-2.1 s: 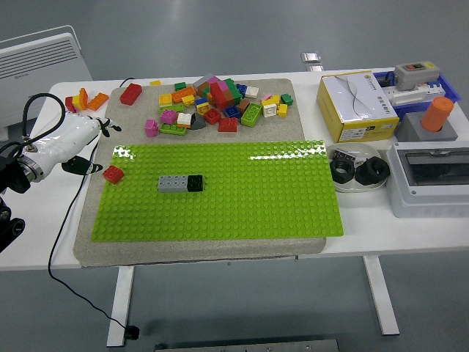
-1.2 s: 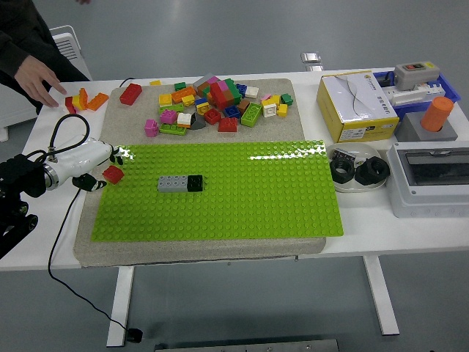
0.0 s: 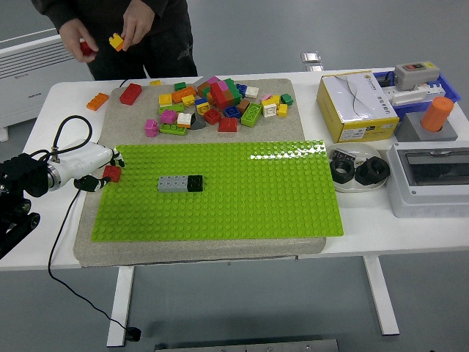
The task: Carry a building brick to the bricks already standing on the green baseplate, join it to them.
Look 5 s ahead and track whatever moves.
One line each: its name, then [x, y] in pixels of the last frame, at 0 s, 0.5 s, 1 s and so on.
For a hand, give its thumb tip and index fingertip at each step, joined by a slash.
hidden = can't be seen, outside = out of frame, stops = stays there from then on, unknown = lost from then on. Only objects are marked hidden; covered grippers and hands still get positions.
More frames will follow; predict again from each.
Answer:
red square brick: [111, 174] [109, 174] [107, 174] [104, 174] [104, 174] [104, 174] [103, 174] [104, 170] [117, 165] [140, 168] [149, 176]
flat orange brick: [121, 43] [131, 26] [125, 19] [125, 18] [161, 23] [152, 21] [161, 23] [162, 26] [160, 29] stops
red and white brick stack: [86, 48] [84, 98] [84, 98] [84, 98] [84, 98] [84, 98] [84, 98] [84, 98] [81, 83] [75, 79] [70, 106]
small yellow brick: [116, 42] [124, 29] [117, 21] [116, 18] hidden hidden [127, 80] [149, 115] [154, 120] stops
pink and yellow brick stack: hidden hidden [115, 15] [113, 13] hidden hidden [133, 71] [157, 95] stops
white and black robot hand: [110, 179]/[124, 166] [110, 182]/[125, 164] [100, 175]/[114, 158] [97, 180]/[110, 158] [98, 181]/[111, 160] [98, 184]/[109, 162] [103, 184]/[112, 167] [106, 179]/[115, 165] [120, 173]/[128, 162] [143, 177]/[151, 167] [152, 185]/[161, 175]
human hand on the left: [97, 50]/[82, 60] [100, 74]/[81, 89] [115, 17]/[118, 29] [111, 10]/[116, 26] [100, 3]/[95, 12] [95, 0]/[79, 7] [116, 55]/[114, 71] [101, 76]/[92, 92] [76, 70]/[71, 86] [75, 73]/[74, 86] [87, 98]/[78, 108]
human hand on the right: [122, 36]/[125, 50] [128, 20]/[133, 33] [119, 16]/[122, 29] [120, 17]/[120, 28] [163, 18]/[163, 30] [154, 16]/[153, 29] [163, 17]/[164, 31] [165, 20]/[166, 33] [164, 24]/[163, 36] [161, 23]/[163, 36] [160, 23]/[166, 34]

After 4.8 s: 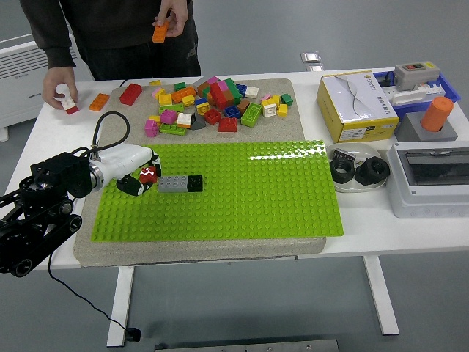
flat orange brick: [99, 102] [97, 104] [117, 2] [115, 0] hidden hidden [140, 20] stops
flat orange brick: [160, 32] [161, 29] [120, 3] [117, 0] hidden hidden [142, 16] stops
white and black robot hand: [151, 184]/[160, 175] [154, 186]/[162, 177] [154, 188]/[162, 180] [154, 188]/[162, 180] [155, 188]/[165, 175] [155, 188]/[166, 174] [151, 183]/[163, 167] [141, 181]/[153, 155] [129, 188]/[136, 149] [126, 190]/[130, 152] [137, 198]/[140, 161]
human hand on the left: [75, 100]/[63, 108] [103, 95]/[100, 108] [111, 3]/[110, 12] [117, 1]/[112, 5] outside outside [138, 21]/[135, 32] [143, 24]/[140, 33] stops
human hand on the right: [159, 24]/[166, 35] [160, 21]/[167, 32] [126, 1]/[121, 10] [125, 0]/[120, 3] outside outside [145, 15]/[144, 28] stops

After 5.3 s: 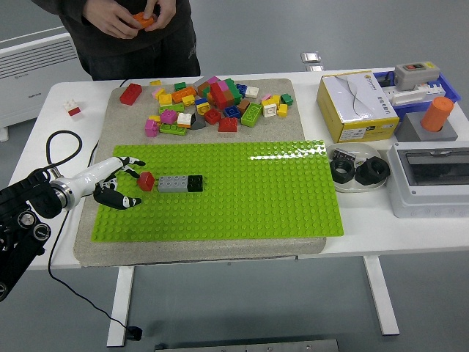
red square brick: [146, 182] [152, 181] [153, 182] [145, 183] [135, 183] [135, 183] [139, 183] [146, 183] stops
flat orange brick: [142, 21] [142, 22] [141, 23] [141, 24] [141, 24] [101, 67] [84, 80] [82, 85] [86, 116] [107, 171] [112, 182]
flat orange brick: [144, 18] [143, 20] [143, 20] [143, 21] [143, 21] [100, 63] [83, 76] [82, 81] [86, 112] [107, 168] [112, 179]
white and black robot hand: [141, 201]/[145, 164] [148, 200]/[153, 163] [157, 202]/[162, 165] [152, 196]/[157, 159] [143, 188]/[147, 151] [112, 194]/[118, 166] [126, 197]/[134, 172] [137, 196]/[145, 172] [134, 190]/[142, 164] [135, 195]/[147, 171] [131, 201]/[146, 173]
human hand on the left: [140, 25]/[136, 34] [139, 26]/[136, 34] [139, 27]/[136, 35] [139, 27]/[136, 36] [138, 28]/[136, 37] [95, 58]/[99, 71] [79, 70]/[80, 84] [79, 75]/[78, 89] [82, 105]/[79, 120] [101, 156]/[92, 170] [51, 104]/[41, 112]
human hand on the right: [146, 17]/[145, 30] [145, 19]/[145, 31] [146, 20]/[145, 32] [146, 20]/[145, 32] [147, 20]/[145, 32] [203, 39]/[204, 45] [199, 39]/[202, 42] [197, 41]/[201, 43] [195, 39]/[199, 41] [174, 13]/[177, 14] [190, 26]/[194, 26]

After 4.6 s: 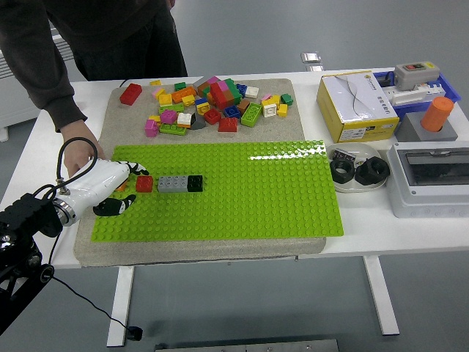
white and black robot hand: [136, 197]/[149, 174] [130, 202]/[146, 172] [131, 205]/[144, 178] [138, 208]/[144, 186] [140, 206]/[140, 185] [144, 203]/[139, 182] [151, 203]/[143, 178] [151, 205]/[144, 180] [150, 195]/[142, 170] [155, 164]/[152, 140] [151, 146]/[156, 129]
human hand on the left: [106, 166]/[95, 180] [37, 88]/[28, 95] [64, 8]/[57, 9] outside outside outside outside outside outside outside outside
human hand on the right: [169, 7]/[171, 8] [195, 31]/[200, 31] [203, 66]/[209, 71] [101, 45]/[108, 47] outside outside outside outside outside outside outside

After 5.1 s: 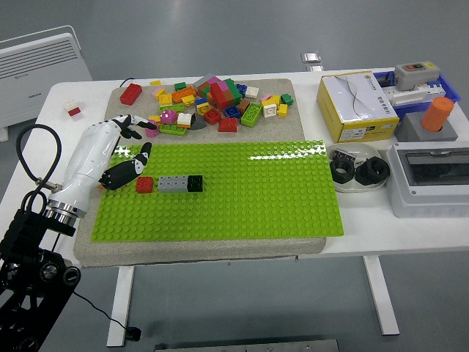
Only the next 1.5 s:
white and black robot hand: [149, 143]/[156, 128] [185, 166]/[193, 155] [176, 163]/[182, 145] [158, 159]/[143, 127]

